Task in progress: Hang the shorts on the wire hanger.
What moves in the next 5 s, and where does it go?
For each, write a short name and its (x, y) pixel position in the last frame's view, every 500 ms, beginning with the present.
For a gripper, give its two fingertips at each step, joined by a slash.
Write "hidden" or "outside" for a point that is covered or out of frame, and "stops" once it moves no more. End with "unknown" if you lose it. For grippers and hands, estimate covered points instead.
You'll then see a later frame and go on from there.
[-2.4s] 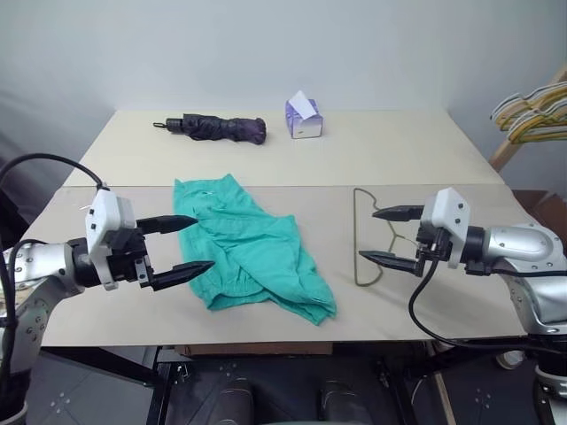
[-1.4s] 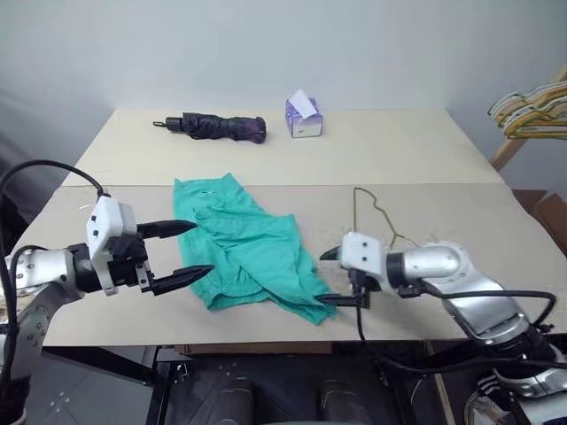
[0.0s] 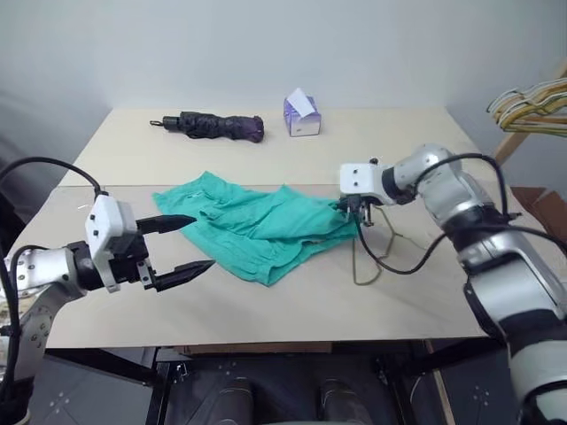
turquoise shorts: (259, 225) (262, 221) (262, 220) (263, 220) (268, 216) (276, 223) (283, 225) (283, 236) (282, 256) (274, 167) (257, 112)
olive wire hanger: (376, 236) (376, 236) (376, 236) (376, 236) (376, 236) (376, 236) (372, 238) (367, 239) stops
left gripper: (197, 220)/(215, 261) (198, 220)/(217, 262) (200, 221)/(219, 264) (201, 223)/(219, 266) (201, 228)/(218, 270) (195, 236)/(205, 276) (204, 236)/(208, 258) (196, 258)/(197, 265) (190, 264)/(190, 269) (184, 129)/(184, 134) (175, 70)/(175, 75)
right gripper: (335, 204)/(335, 208) (337, 191)/(336, 215) (304, 221)/(305, 260) (285, 254)/(285, 268) (297, 242)/(297, 247) (325, 235)/(325, 240) (341, 230)/(341, 235) (342, 236)/(342, 242) (345, 237)/(344, 245) (337, 146)/(336, 153) (331, 98)/(332, 104)

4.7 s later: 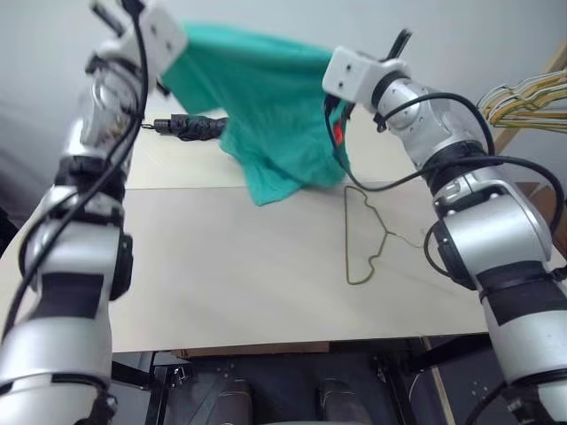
turquoise shorts: (269, 103) (257, 145) (257, 227) (250, 256) (251, 269) (252, 276) (252, 276) (252, 276) (250, 277) (242, 281) (238, 282)
olive wire hanger: (368, 236) (362, 236) (354, 236) (360, 238) (360, 238) (361, 238) (369, 223) (382, 187) (383, 161) (330, 176) (318, 179)
left gripper: (179, 43)/(179, 49) (176, 131)/(176, 137) (180, 284)/(180, 290) (186, 334)/(183, 345) (195, 318)/(188, 351) (202, 261)/(198, 315) (230, 222)/(235, 270) (241, 199)/(252, 241) (253, 183)/(268, 219) (267, 195)/(280, 226) (270, 215)/(277, 233)
right gripper: (330, 87)/(330, 92) (330, 137)/(330, 142) (325, 232)/(326, 237) (329, 264)/(331, 273) (344, 265)/(344, 289) (361, 256)/(355, 282) (373, 252)/(367, 260) (392, 230)/(388, 236) (401, 209)/(399, 212) (370, 186)/(368, 190) (364, 180)/(362, 184)

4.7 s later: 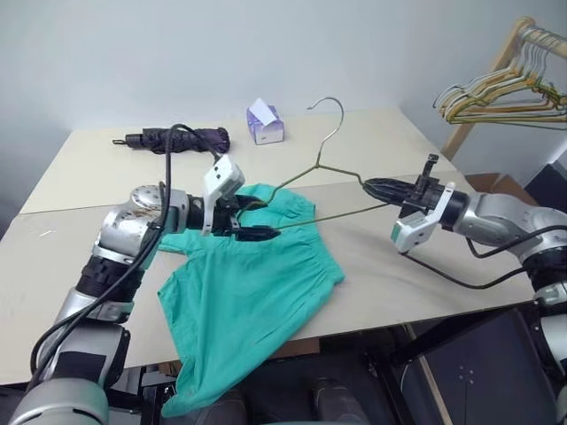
turquoise shorts: (240, 282) (237, 282) (236, 282) (239, 281) (241, 281) (241, 281) (243, 280) (246, 279) (246, 279) (248, 278) (253, 277)
olive wire hanger: (318, 181) (317, 177) (318, 175) (311, 194) (317, 206) (322, 211) (348, 216) (374, 220) (389, 227) (383, 237) (363, 233)
left gripper: (268, 205)/(281, 233) (270, 222)/(275, 233) (271, 226)/(273, 230) (260, 230)/(262, 234) (263, 235)/(264, 239) (267, 236)/(268, 241) (259, 220)/(262, 240) (251, 203)/(256, 240) (245, 206)/(251, 248) stops
right gripper: (364, 182)/(362, 186) (363, 178)/(362, 183) (364, 174)/(362, 191) (365, 183)/(360, 220) (362, 197)/(358, 236) (359, 224)/(358, 238) (375, 246)/(374, 255) (391, 267)/(390, 271) (395, 279)/(394, 281) (394, 288)/(393, 292) (378, 282)/(377, 285)

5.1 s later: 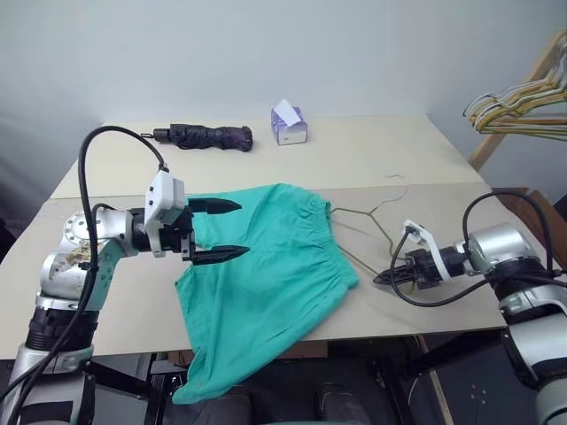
olive wire hanger: (358, 230) (346, 222) (332, 221) (318, 220) (309, 218) (306, 215) (304, 213) (298, 202) (298, 197) stops
left gripper: (242, 206)/(251, 249) (243, 206)/(252, 249) (246, 201)/(250, 244) (250, 195)/(248, 239) (252, 199)/(247, 239) (249, 210)/(256, 234) (250, 227)/(253, 229) (244, 226)/(247, 229) stops
right gripper: (373, 279)/(372, 282) (360, 268)/(359, 271) (357, 259)/(356, 262) (354, 251)/(353, 253) (353, 245)/(352, 248) (351, 244)/(349, 249) (363, 234)/(356, 248) (398, 214)/(380, 243) (360, 242)/(341, 263) (323, 262)/(313, 270) (323, 256)/(322, 259)

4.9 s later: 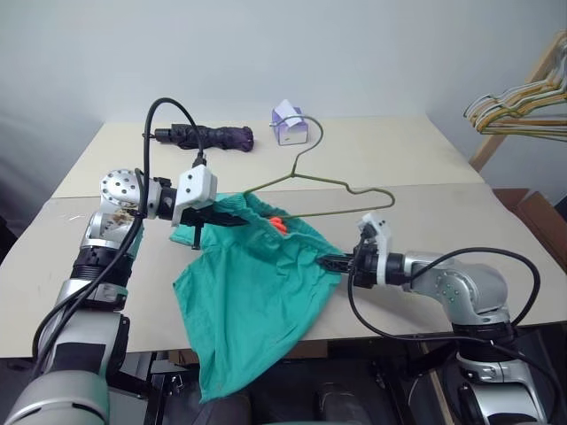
turquoise shorts: (248, 282) (268, 288) (271, 286) (275, 286) (277, 287) (264, 290) (252, 291) (252, 291) (253, 289) (255, 286) (260, 282)
olive wire hanger: (298, 189) (286, 214) (279, 219) (276, 225) (278, 232) (262, 224) (252, 213) (252, 206) (252, 205) (252, 205) (249, 211)
left gripper: (247, 220)/(250, 223) (237, 240)/(239, 243) (229, 244)/(231, 246) (225, 245)/(227, 247) (225, 244)/(228, 247) (210, 244)/(213, 247) (203, 240)/(206, 243) (203, 238)/(206, 240) (204, 237)/(206, 240) (204, 236)/(207, 239) (194, 240)/(197, 244)
right gripper: (317, 259)/(315, 261) (348, 244)/(347, 248) (349, 248)/(347, 251) (354, 259)/(353, 262) (363, 267)/(361, 270) (382, 256)/(377, 274) (353, 249)/(339, 267) (301, 253)/(294, 259) (303, 249)/(300, 253) (319, 243)/(317, 247) (327, 232)/(326, 236)

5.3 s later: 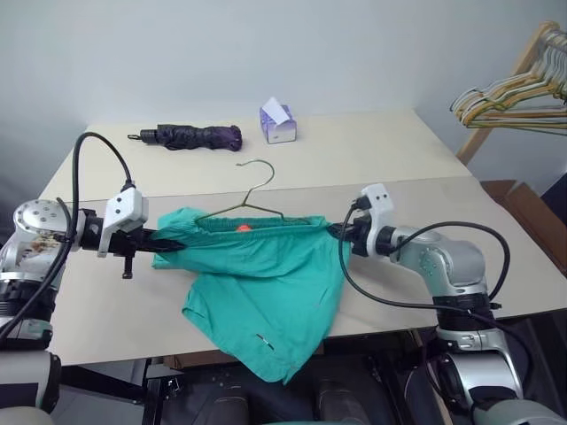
turquoise shorts: (260, 280) (273, 273) (293, 252) (302, 248) (307, 251) (314, 253) (331, 254) (348, 256) (401, 247) (487, 239) (512, 248)
olive wire hanger: (245, 216) (253, 208) (276, 186) (287, 179) (296, 182) (314, 185) (347, 187) (379, 189) (433, 182) hidden hidden
left gripper: (184, 244)/(186, 247) (197, 237)/(198, 240) (223, 220)/(226, 222) (231, 212)/(234, 215) (238, 213)/(241, 216) (247, 208)/(251, 214) (248, 180)/(257, 197) (249, 152)/(263, 180) (264, 132)/(282, 165) (276, 118)/(295, 149) (273, 122)/(292, 154)
right gripper: (327, 227)/(326, 230) (344, 215)/(342, 219) (374, 182)/(363, 193) (401, 153)/(382, 176) (369, 169)/(365, 201) (363, 180)/(367, 215) (386, 203)/(388, 226) (409, 225)/(408, 236) (467, 229)/(465, 233) (547, 210)/(546, 214) outside

